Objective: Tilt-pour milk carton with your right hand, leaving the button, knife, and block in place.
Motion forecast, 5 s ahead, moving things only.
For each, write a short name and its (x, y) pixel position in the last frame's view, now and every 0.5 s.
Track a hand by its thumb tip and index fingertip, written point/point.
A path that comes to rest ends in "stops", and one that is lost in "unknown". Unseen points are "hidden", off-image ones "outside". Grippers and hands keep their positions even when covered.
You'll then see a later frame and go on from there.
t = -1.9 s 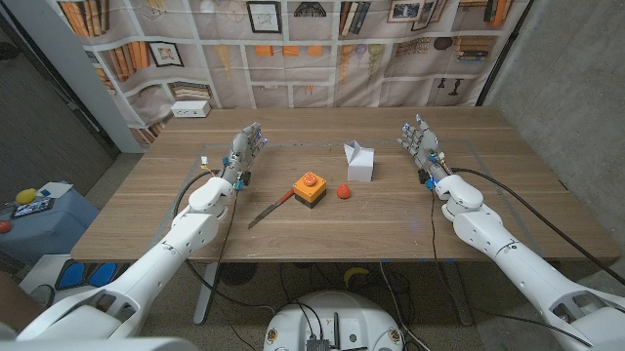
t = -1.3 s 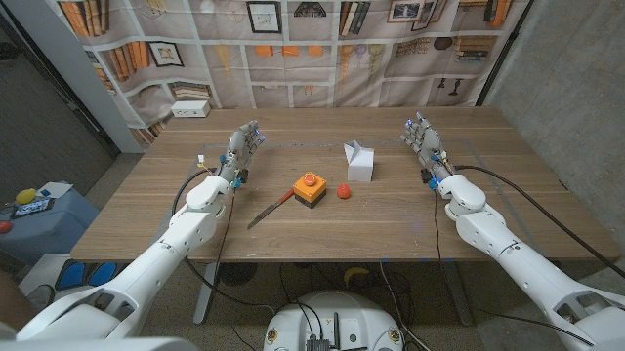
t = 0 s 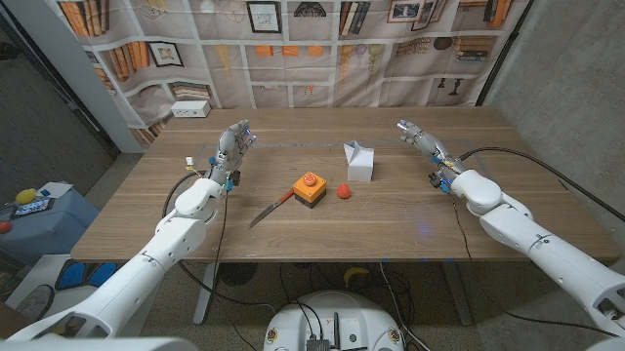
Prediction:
right robot hand: (398, 125)/(401, 121) (389, 135)/(396, 122) (382, 142)/(389, 125) (375, 149)/(382, 128) (370, 156)/(376, 133) (368, 163)/(372, 137) (365, 169)/(369, 142) (364, 171)/(367, 143) stops

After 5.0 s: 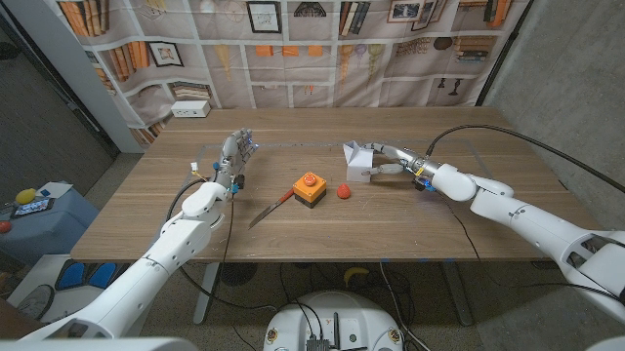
white milk carton: (358, 163) (358, 163) (358, 161) (360, 158) (363, 152) (369, 146) (375, 145) (381, 145) (387, 145) (393, 146) (399, 146)
right robot hand: (362, 173)/(363, 146) (362, 172)/(363, 146) (362, 170)/(364, 145) (365, 165)/(367, 141) (368, 159)/(371, 135) (375, 153)/(377, 129) (381, 151)/(381, 126) (386, 151)/(384, 126) (391, 150)/(388, 125) (396, 150)/(392, 124) (402, 149)/(396, 124)

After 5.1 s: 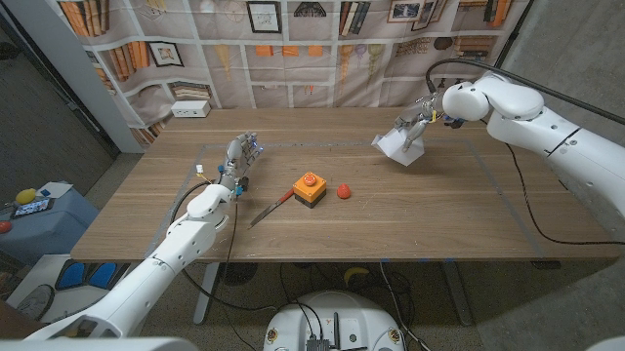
white milk carton: (400, 146) (406, 145) (412, 143) (415, 142) (416, 141) (416, 141) (416, 141) (412, 143) (406, 144) (401, 145) (398, 144)
right robot hand: (403, 149)/(396, 124) (409, 149)/(398, 125) (415, 147)/(402, 125) (418, 147)/(404, 125) (419, 147)/(404, 125) (419, 148)/(403, 125) (419, 148)/(403, 126) (415, 149)/(401, 126) (409, 149)/(397, 127) (404, 149)/(395, 125) (401, 148)/(395, 122)

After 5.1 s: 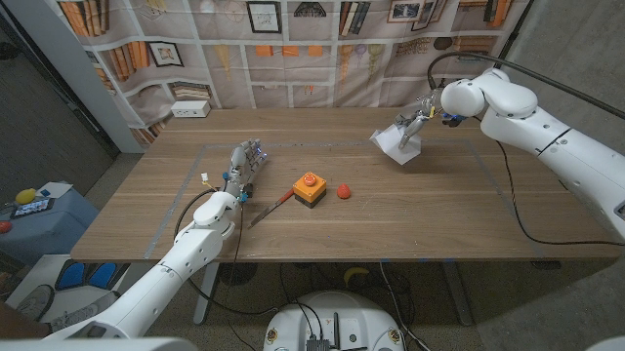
white milk carton: (397, 143) (393, 140) (386, 142) (381, 143) (378, 143) (375, 146) (375, 150) (375, 152) stops
left robot hand: (252, 144)/(259, 140) (252, 143)/(259, 139) (253, 143)/(259, 139) (252, 142)/(259, 138) (251, 141)/(257, 136) (250, 138)/(256, 133) stops
right robot hand: (400, 147)/(395, 122) (395, 145)/(394, 120) (390, 147)/(393, 122) (385, 148)/(391, 124) (381, 150)/(388, 127) (377, 154)/(385, 131) (376, 157)/(385, 135) (375, 159)/(385, 138) (374, 160)/(385, 139) stops

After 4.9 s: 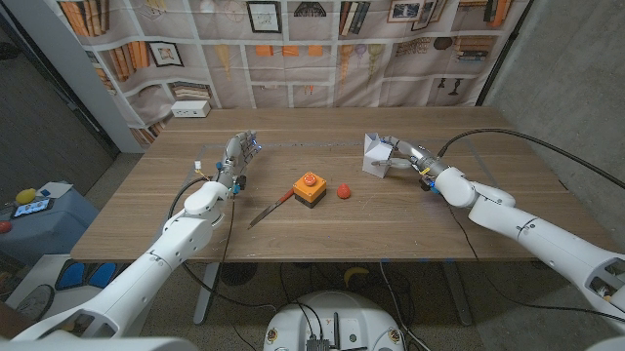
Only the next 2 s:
right robot hand: (372, 163)/(382, 138) (371, 164)/(379, 136) (372, 161)/(379, 135) (375, 153)/(383, 131) (383, 140)/(390, 128)

